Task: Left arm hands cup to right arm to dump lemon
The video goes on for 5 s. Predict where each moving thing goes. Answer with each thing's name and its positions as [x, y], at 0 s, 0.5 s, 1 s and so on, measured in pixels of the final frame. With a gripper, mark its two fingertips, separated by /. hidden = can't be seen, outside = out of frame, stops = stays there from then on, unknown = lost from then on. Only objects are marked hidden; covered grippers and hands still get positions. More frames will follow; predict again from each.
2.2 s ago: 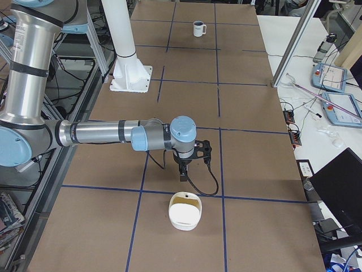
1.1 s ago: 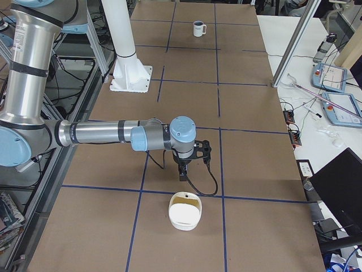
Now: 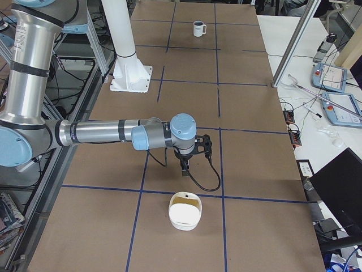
white mug: [199, 29] [199, 29] [199, 29] [199, 29] [200, 32] [203, 35] [206, 43] [209, 52] [210, 59] [206, 61] [203, 62]
robot's left gripper: outside/[197, 1] [199, 6]/[199, 9] [199, 14]/[199, 18] [198, 20]/[198, 25] [197, 25]/[197, 27] [201, 31]/[201, 31] [208, 39]/[209, 39] [209, 47]/[209, 47] [206, 56]/[207, 57] [203, 58]/[203, 58] [199, 58]/[199, 58]
robot's right gripper: [184, 153]/[185, 172] [185, 151]/[187, 170] [185, 150]/[188, 169] [185, 149]/[188, 167] [185, 144]/[189, 162] [197, 130]/[205, 145] [210, 102]/[218, 112] [205, 81]/[214, 89] [193, 64]/[200, 70] [192, 61]/[199, 67] [195, 62]/[201, 68]

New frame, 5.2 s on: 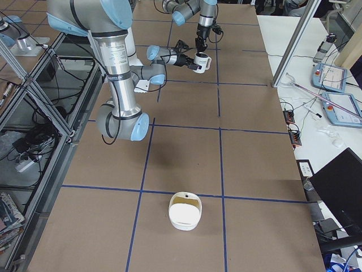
white mug: [201, 63] [200, 62] [199, 62] [198, 73] [198, 87] [198, 101] [197, 126] [196, 151] [190, 173] [185, 184] [187, 183]
yellow-green lemon: hidden hidden hidden hidden hidden hidden hidden [192, 163] [187, 172] [183, 183] [183, 190]
robot's left gripper: [197, 58]/[198, 58] [195, 58]/[195, 58] [193, 57]/[194, 58] [192, 53]/[196, 57] [194, 46]/[199, 50] stops
robot's right gripper: [195, 62]/[201, 68] [196, 63]/[202, 69] [196, 65]/[202, 70] [197, 66]/[203, 72] [198, 81]/[202, 88] [198, 102]/[201, 112] [199, 122]/[201, 135] [197, 148]/[199, 164] [190, 163]/[187, 180] [191, 168]/[185, 182] [198, 168]/[190, 175]

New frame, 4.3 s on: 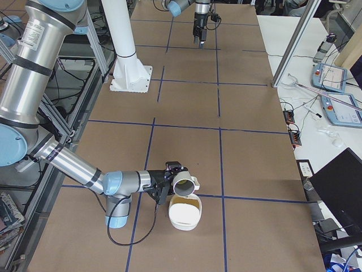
white mug: [184, 184] [186, 183] [188, 183] [189, 183] [191, 181] [196, 177] [206, 165] [222, 145] [237, 125] [223, 97] [215, 80]
yellow-green lemon: [183, 180] [183, 187] [184, 194] [184, 199] hidden hidden hidden hidden hidden hidden hidden
robot's right gripper: [188, 169]/[183, 185] [196, 167]/[189, 178] [200, 171]/[192, 173] [199, 178]/[191, 173] [201, 179]/[193, 171] [204, 173]/[196, 166] [218, 162]/[208, 159] [236, 140]/[225, 141] [243, 114]/[234, 124] [222, 93]/[222, 106] [212, 77]/[214, 88]

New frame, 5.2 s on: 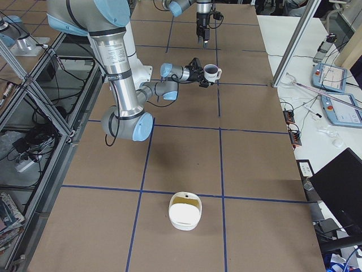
white mug: [212, 73] [208, 69] [204, 64] [203, 62] [203, 62] [204, 62] [204, 62] [204, 61] [202, 56] [200, 46] [198, 35]
robot's left gripper: [199, 45]/[204, 49] [203, 47]/[208, 51] [204, 51]/[209, 55] [204, 51]/[209, 55] [201, 52]/[206, 57] [199, 55]/[203, 59] [199, 57]/[201, 60] [200, 58]/[200, 58] [199, 53]/[199, 53] [198, 44]/[198, 44] [197, 31]/[197, 31]
robot's right gripper: [210, 74]/[213, 84] [203, 70]/[207, 77] [202, 66]/[206, 72] [202, 65]/[206, 71] [202, 65]/[206, 71] [203, 65]/[207, 71] [203, 65]/[208, 71] [203, 66]/[208, 71] [201, 69]/[206, 75] [204, 71]/[210, 77] [218, 76]/[225, 83]

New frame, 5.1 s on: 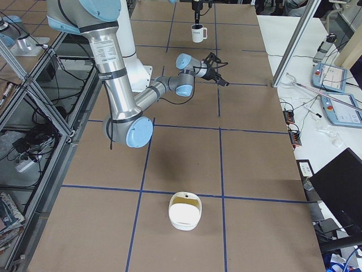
white mug: [198, 33] [198, 30] [198, 27] [197, 26] [196, 27] [195, 29] stops
robot's left gripper: [197, 29]/[197, 29] [200, 21]/[200, 22] [198, 21]/[198, 21] [198, 23]/[198, 23] [197, 27]/[197, 27] [194, 26]/[194, 26] [193, 26]/[193, 27] [195, 20]/[194, 24] [199, 7]/[197, 10] outside/[194, 3] outside
robot's right gripper: [222, 77]/[229, 85] [235, 88]/[244, 99] [232, 101]/[239, 114] [225, 103]/[232, 117] [224, 102]/[232, 116] [224, 101]/[231, 115] [224, 100]/[231, 115] [221, 107]/[228, 122] [207, 132]/[213, 148] [188, 154]/[192, 172] [175, 160]/[177, 179]

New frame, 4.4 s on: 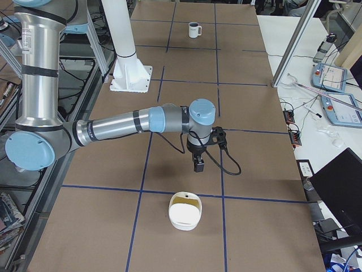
robot's left gripper: [196, 1]/[195, 5] outside outside outside outside outside outside stops
robot's right gripper: [193, 150]/[198, 168] [177, 159]/[179, 178] [174, 160]/[176, 179] [175, 159]/[178, 178] [176, 154]/[179, 173] [176, 156]/[179, 175] [176, 158]/[179, 176] [176, 157]/[179, 176] [177, 157]/[180, 175] [185, 157]/[188, 175] [186, 159]/[187, 177]

